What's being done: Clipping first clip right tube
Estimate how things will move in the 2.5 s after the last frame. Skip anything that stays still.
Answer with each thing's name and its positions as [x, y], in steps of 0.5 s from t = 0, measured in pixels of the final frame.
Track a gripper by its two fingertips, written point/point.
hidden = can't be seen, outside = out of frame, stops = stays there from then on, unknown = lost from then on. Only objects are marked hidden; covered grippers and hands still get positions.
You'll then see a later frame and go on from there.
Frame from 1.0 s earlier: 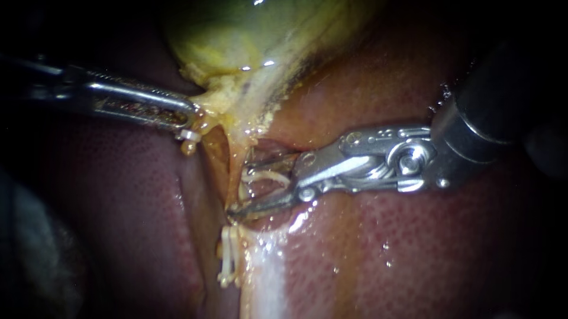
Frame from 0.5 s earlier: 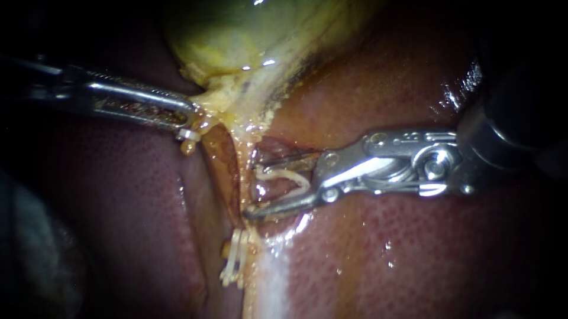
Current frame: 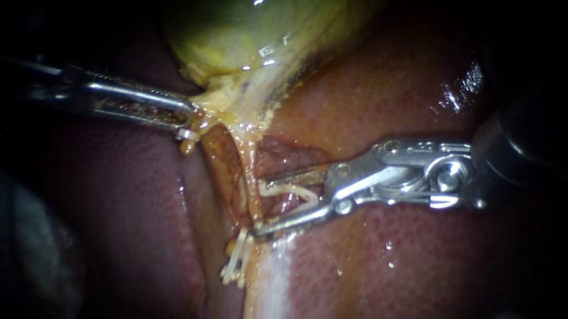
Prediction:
white surgical clip: [288, 203] [267, 216] [240, 234] [236, 243] stops
right gripper: [261, 185]/[251, 232] [236, 200]/[233, 247] [206, 219]/[204, 262] [197, 229]/[198, 274] [195, 227]/[196, 265] [197, 238]/[198, 254]

